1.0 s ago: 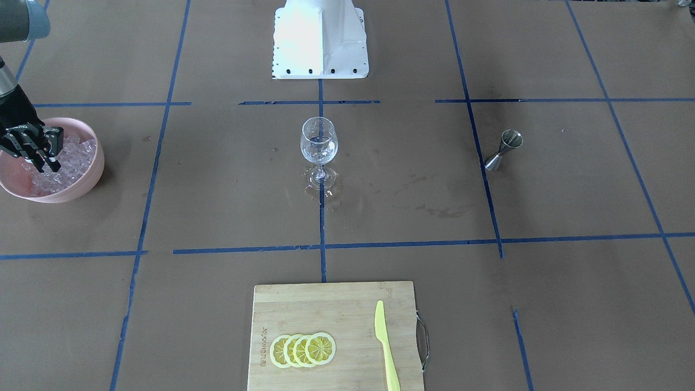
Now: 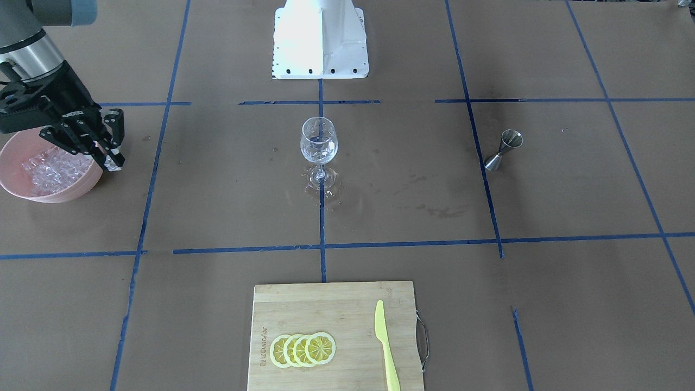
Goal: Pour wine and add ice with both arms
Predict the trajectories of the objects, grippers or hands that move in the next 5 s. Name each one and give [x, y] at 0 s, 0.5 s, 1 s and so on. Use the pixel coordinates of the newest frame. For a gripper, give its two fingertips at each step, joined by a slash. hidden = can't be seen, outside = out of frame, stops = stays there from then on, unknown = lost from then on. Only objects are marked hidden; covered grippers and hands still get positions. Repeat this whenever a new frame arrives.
clear ice cube: [112, 164] [197, 144] [267, 130] [300, 130] [316, 134] [317, 141] [319, 148] stops
robot's right gripper: [121, 166]/[109, 169] [208, 148]/[196, 149] [288, 131]/[275, 132] [325, 134]/[313, 135] [322, 132]/[310, 132] [326, 127]/[313, 128] [339, 116]/[297, 118] [303, 113]/[254, 117] [197, 146]/[146, 153] [56, 165]/[1, 177] outside

